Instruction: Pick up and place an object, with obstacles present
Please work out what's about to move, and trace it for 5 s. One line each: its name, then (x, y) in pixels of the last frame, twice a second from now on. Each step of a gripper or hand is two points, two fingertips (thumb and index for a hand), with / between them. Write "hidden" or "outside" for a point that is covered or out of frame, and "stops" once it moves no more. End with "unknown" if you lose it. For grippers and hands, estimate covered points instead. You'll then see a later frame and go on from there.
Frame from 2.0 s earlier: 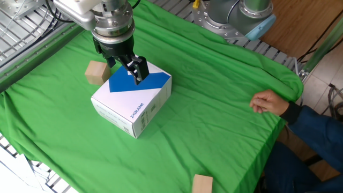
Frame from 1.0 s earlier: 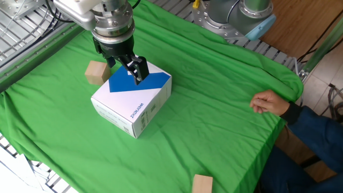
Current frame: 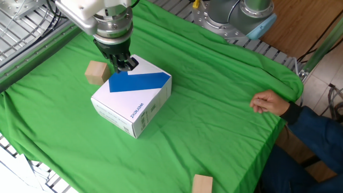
gripper: (119, 70)/(119, 69) (114, 66)/(114, 66) (116, 66)/(116, 66) (117, 69)/(116, 69) (116, 71)/(115, 71) (118, 73)/(117, 73) (121, 79)/(120, 79) (119, 76)/(119, 76) (101, 67)/(101, 67) (101, 68)/(101, 68) (102, 64)/(102, 64)

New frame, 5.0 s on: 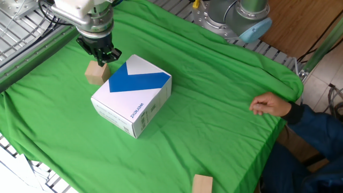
L-shaped wooden block: (202, 188) (202, 188) (202, 188) (208, 180) (229, 162) (240, 153) stops
hand on the left: outside outside outside (220, 178)/(200, 173) (224, 170)/(207, 165) (219, 170)/(209, 166) (210, 174)/(207, 173) stops
gripper: (102, 64)/(102, 64) (120, 65)/(93, 57) (117, 67)/(89, 61) (114, 67)/(87, 62) (113, 66)/(88, 60) (114, 65)/(89, 59) (115, 66)/(90, 60) (114, 67)/(89, 62) (111, 70)/(86, 66) (106, 74)/(81, 70) (104, 77)/(84, 74)

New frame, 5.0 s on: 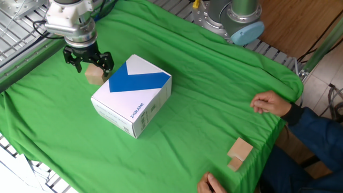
wooden cube: (98, 73) (97, 71) (98, 61) (105, 49) (105, 42) (106, 45) (108, 45) (125, 42) (147, 43) (162, 50) (178, 68)
gripper: (105, 77)/(82, 73) (96, 76)/(96, 76) (98, 67)/(98, 67) (103, 53)/(103, 53) (108, 44)/(108, 44) (106, 47)/(105, 47) (106, 48)/(106, 48) (123, 41)/(123, 40) (146, 43)/(146, 43) (162, 49)/(162, 49) (175, 65)/(175, 65)

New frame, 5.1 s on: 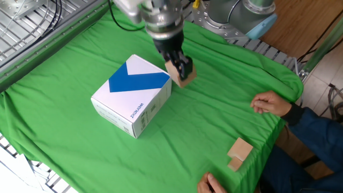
wooden cube: (181, 72) (182, 90) (181, 99) (180, 103) (179, 103) (178, 102) (176, 103) (170, 104) (163, 100) (156, 99) (154, 99)
white and blue cardboard box: (132, 95) (132, 95) (132, 95) (132, 95) (132, 95) (131, 95) (129, 95) (127, 94) (121, 91) (115, 87) (115, 87)
gripper: (178, 71)/(178, 71) (179, 90)/(178, 90) (178, 102)/(178, 101) (177, 105)/(177, 105) (176, 104)/(175, 104) (177, 105)/(174, 101) (179, 110)/(168, 97) (179, 109)/(168, 97) (168, 95)/(157, 84) (160, 86)/(146, 74) (155, 66)/(154, 66)

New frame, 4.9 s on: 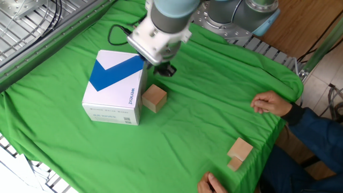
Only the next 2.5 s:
gripper: (153, 69)/(153, 69) (152, 51)/(151, 51) (137, 42)/(137, 42) (125, 38)/(124, 37) (122, 37)/(122, 37) (125, 39)/(125, 39)

